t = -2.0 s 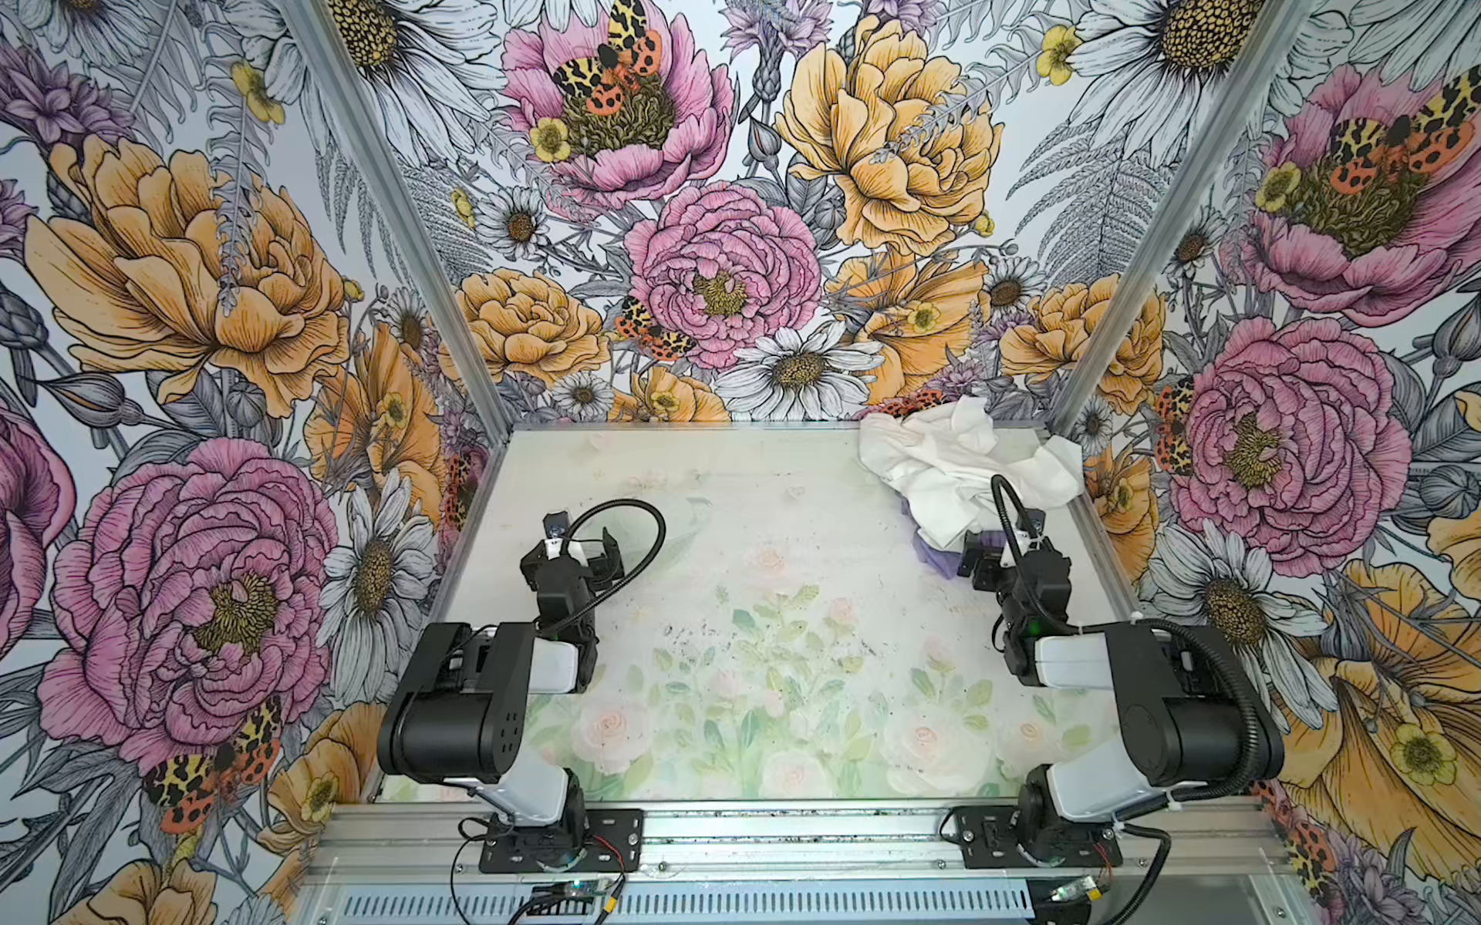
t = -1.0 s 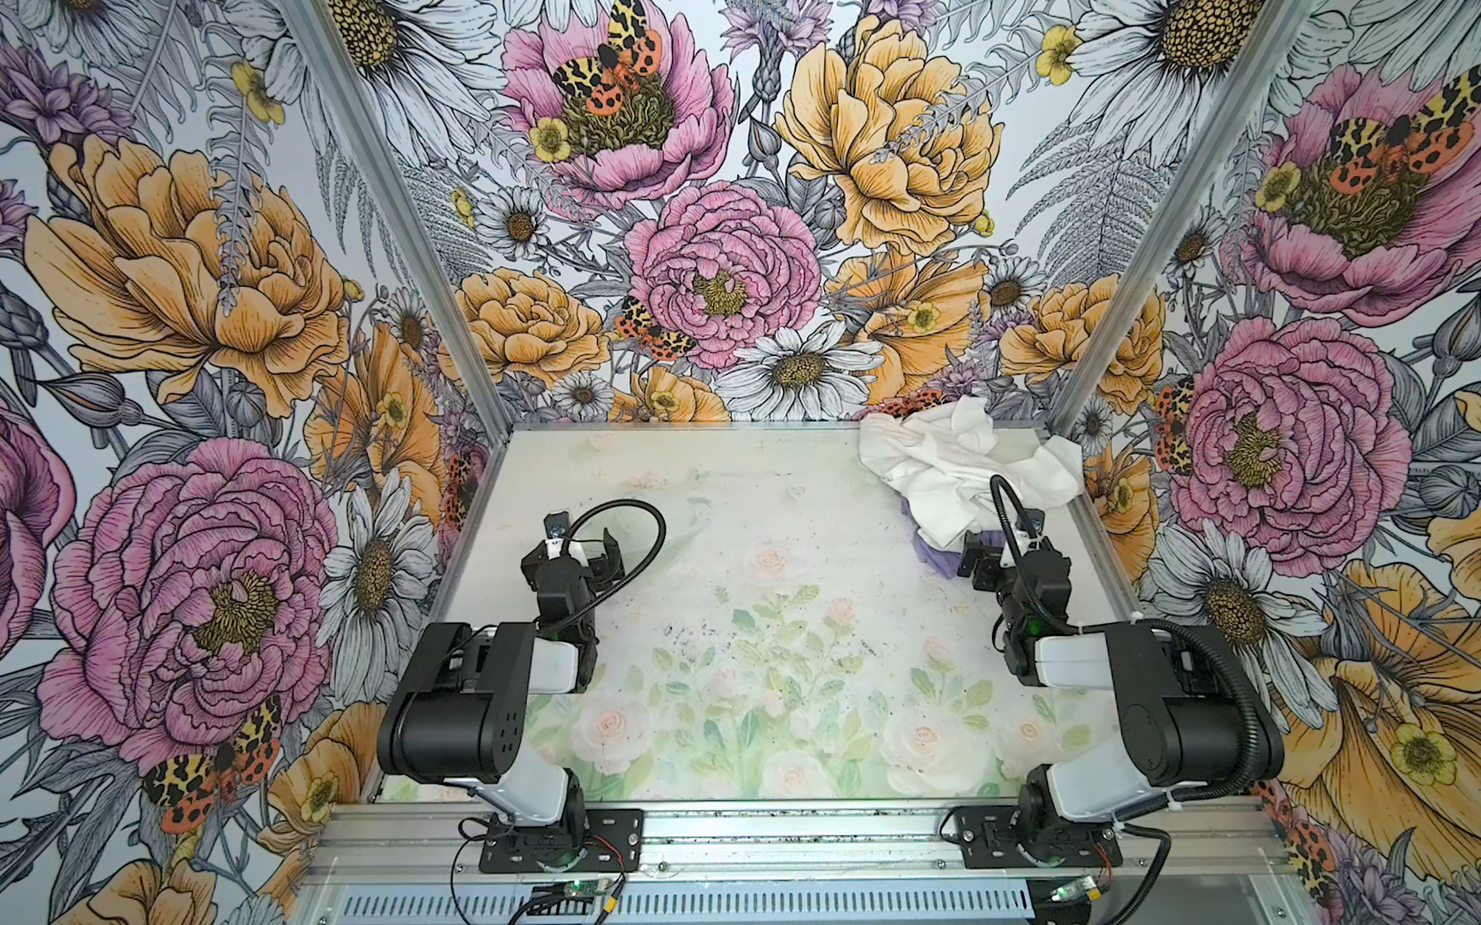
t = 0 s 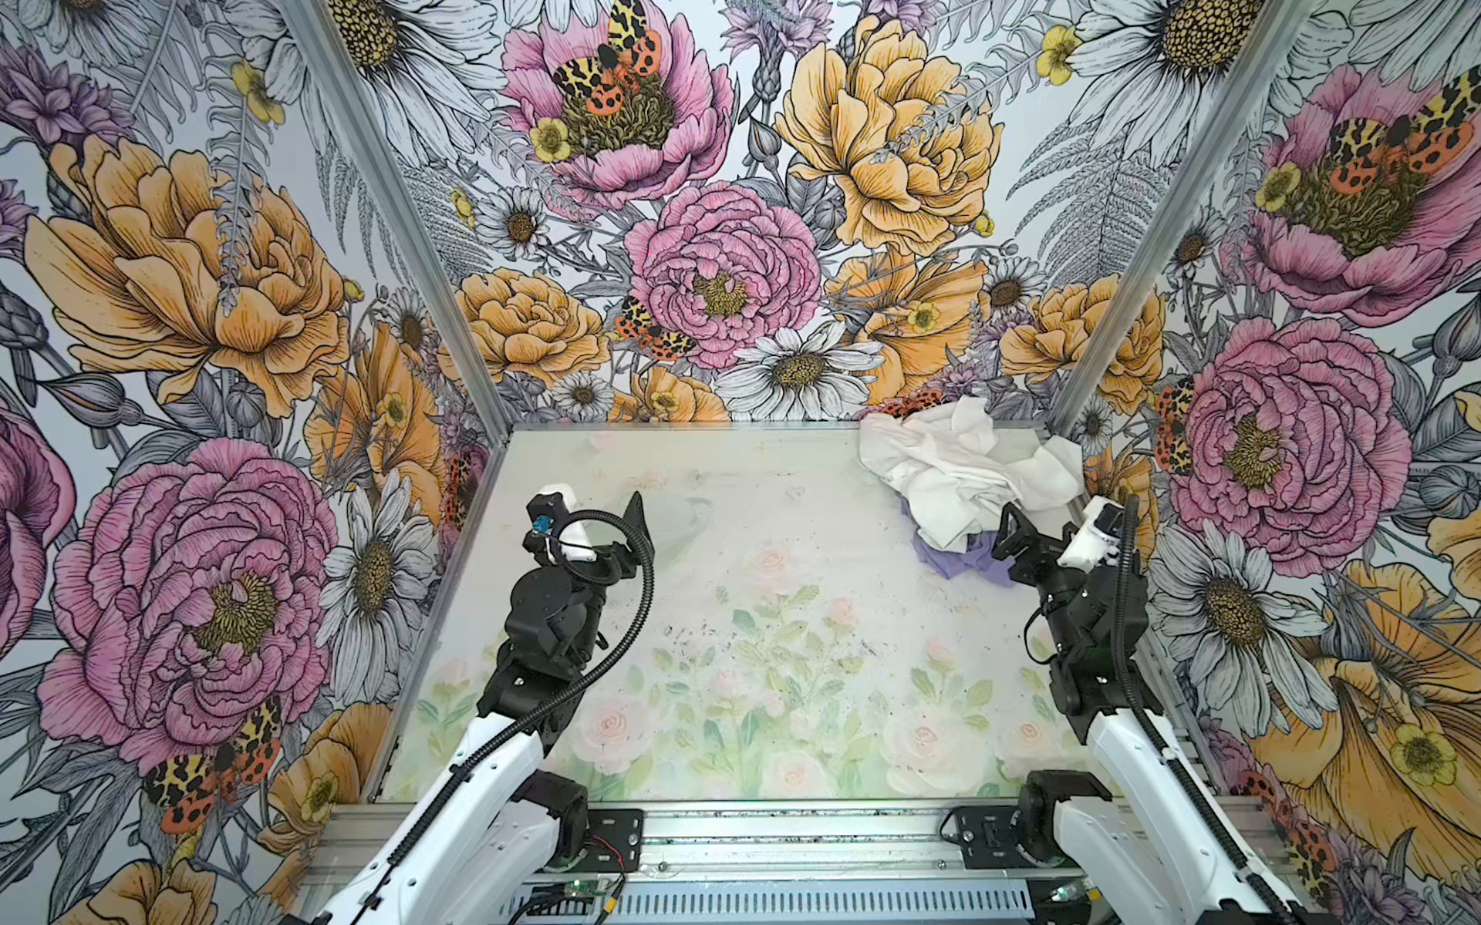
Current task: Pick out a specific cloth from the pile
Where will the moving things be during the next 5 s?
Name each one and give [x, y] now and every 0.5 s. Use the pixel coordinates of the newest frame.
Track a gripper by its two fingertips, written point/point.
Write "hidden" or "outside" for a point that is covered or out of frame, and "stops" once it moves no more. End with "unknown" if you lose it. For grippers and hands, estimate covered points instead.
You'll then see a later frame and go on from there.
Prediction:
purple cloth: [970, 534] [970, 534] [970, 534] [970, 534] [970, 532] [975, 529] [982, 526] [997, 509] [1007, 490] [1002, 464] [960, 440]
left gripper: [546, 506]/[636, 490] [643, 523]/[715, 548] [683, 557]/[740, 594] [678, 569]/[733, 604] [678, 569]/[732, 604] stops
right gripper: [1009, 504]/[1081, 509] [1018, 553]/[1065, 546] [1009, 550]/[1039, 539] [1001, 550]/[1026, 539] [1005, 543]/[1024, 534] [1016, 513]/[1025, 506] [1027, 472]/[1034, 464] [1042, 426]/[1049, 417] [1045, 393]/[1052, 383] [1044, 353]/[1051, 344] [996, 301]/[1004, 292]

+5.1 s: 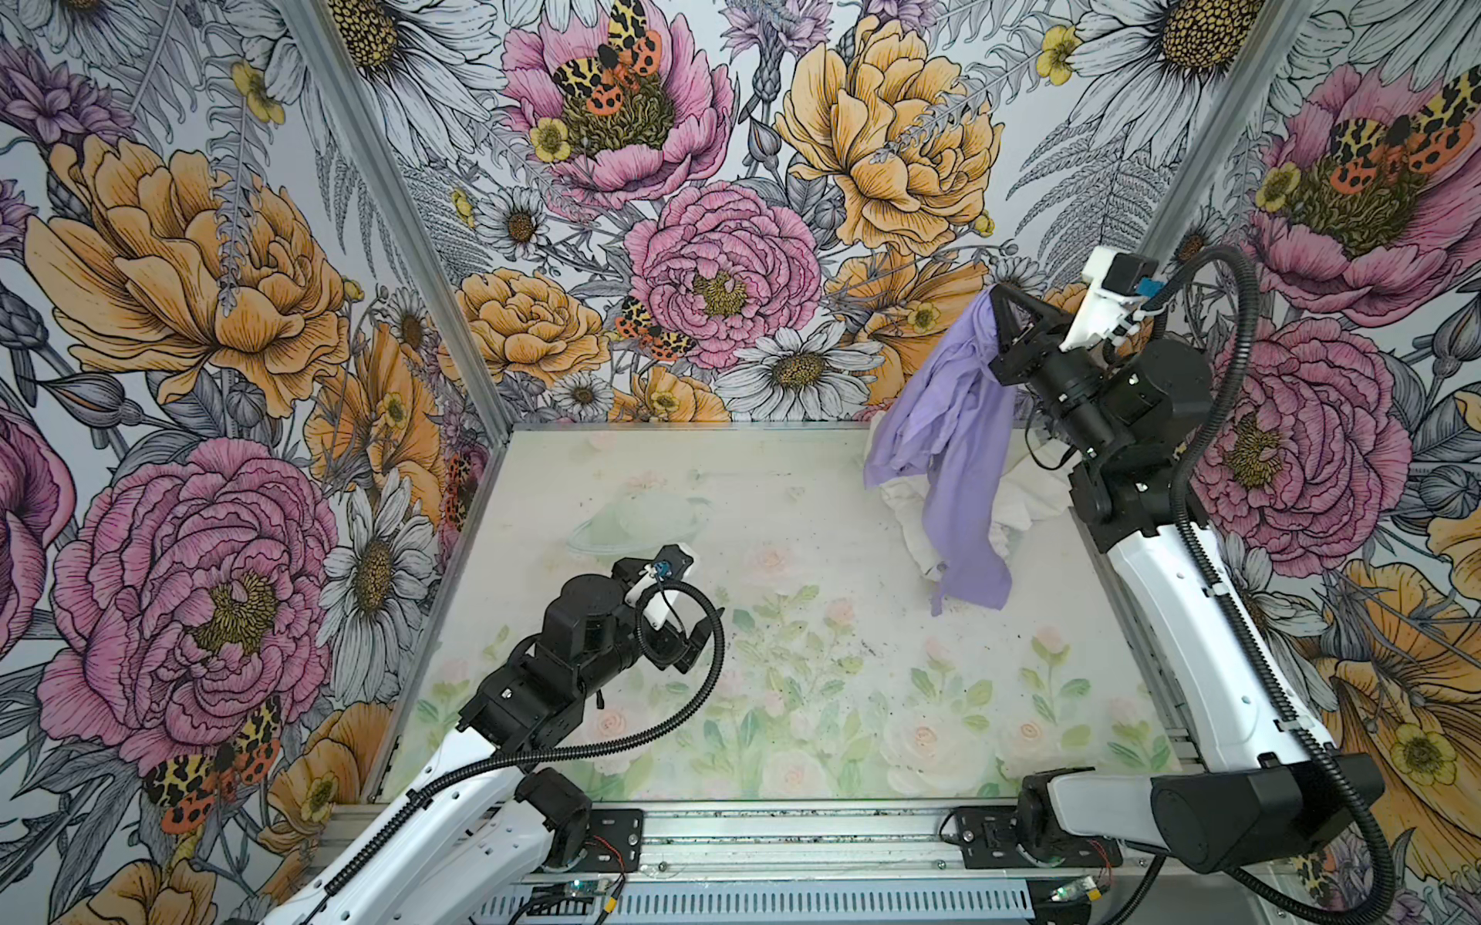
purple cloth: [953, 437] [882, 409] [832, 412] [753, 400] [697, 423] [699, 471] [681, 495] [683, 495] [686, 495] [696, 498] [701, 502]
left gripper: [671, 571]/[722, 608] [671, 571]/[722, 608] [669, 571]/[720, 606] [669, 571]/[720, 606] [669, 571]/[720, 606] [669, 571]/[720, 606] [669, 571]/[720, 606] [640, 540]/[692, 556] [614, 505]/[665, 503] [640, 481]/[682, 476] [685, 472]/[719, 468]
right gripper: [988, 294]/[997, 284] [903, 257]/[912, 247] [818, 257]/[827, 247] [741, 261]/[750, 251] [682, 297]/[689, 288] [657, 376]/[664, 367] [688, 488]/[695, 477] [706, 510]/[717, 496] [720, 519]/[732, 500] [764, 525]/[750, 492] [827, 536]/[814, 490]

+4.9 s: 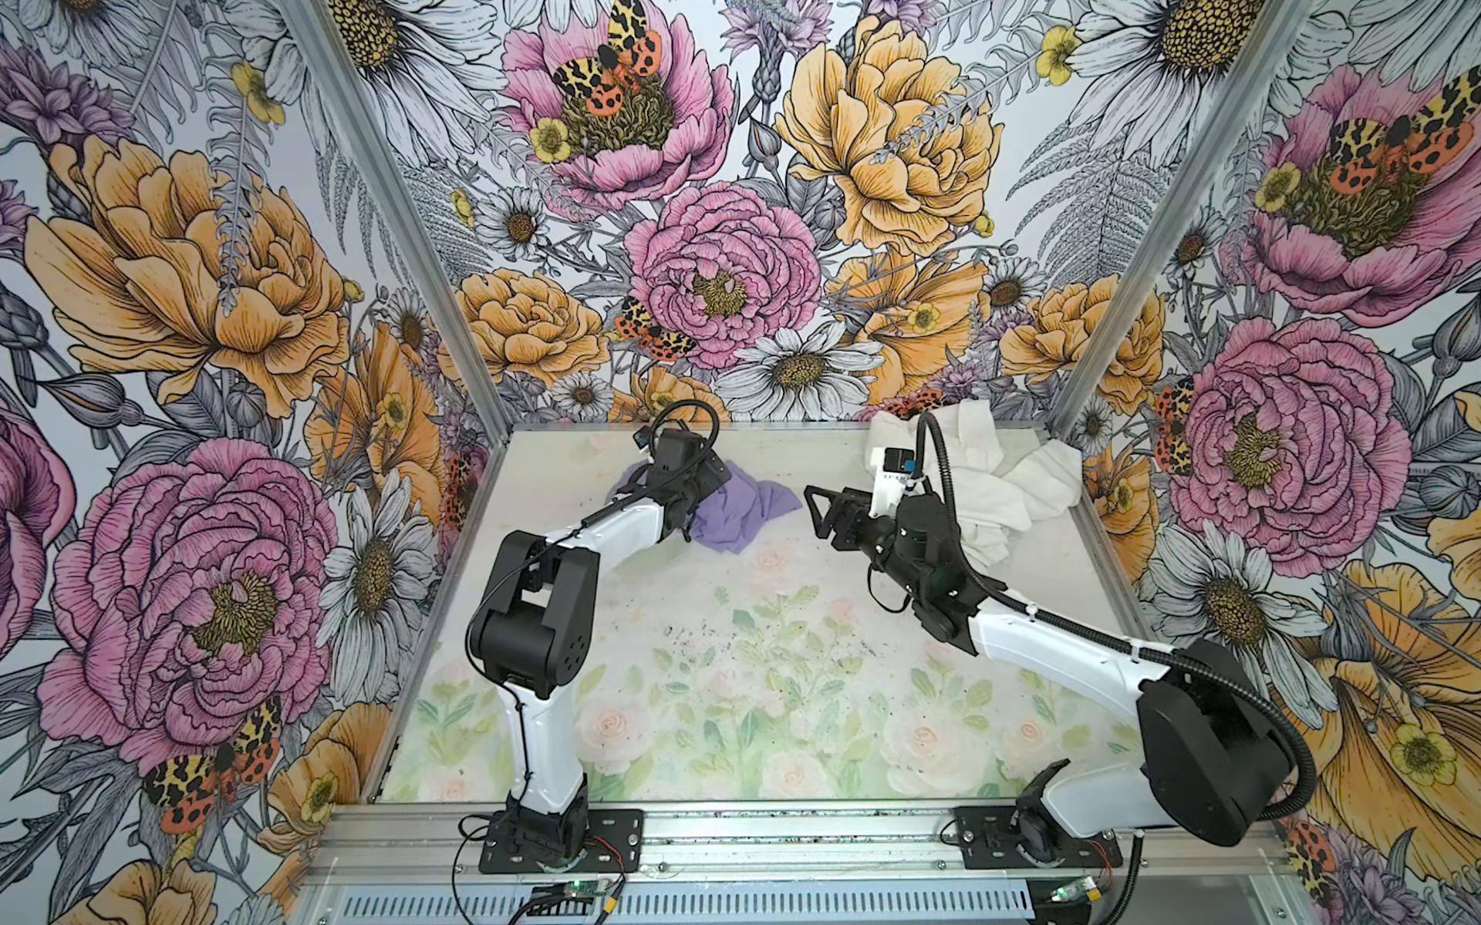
purple cloth: [701, 502] [701, 502] [697, 504] [603, 508] [574, 513] [588, 513] stops
left gripper: [680, 469]/[717, 465] [701, 481]/[724, 481] [687, 476]/[699, 479] [547, 462]/[557, 464] [524, 460]/[533, 462] [574, 475]/[603, 475] [588, 467]/[634, 464] [551, 484]/[617, 476] [514, 550]/[585, 532] [533, 559]/[605, 547] [538, 537]/[605, 525]
right gripper: [819, 534]/[805, 488] [859, 541]/[849, 497] [863, 548]/[854, 504] [867, 548]/[856, 502] [868, 548]/[858, 502] [875, 552]/[868, 507] [882, 551]/[875, 506] [901, 549]/[894, 497] [967, 580]/[974, 534] [978, 600]/[992, 558] [962, 588]/[970, 546]

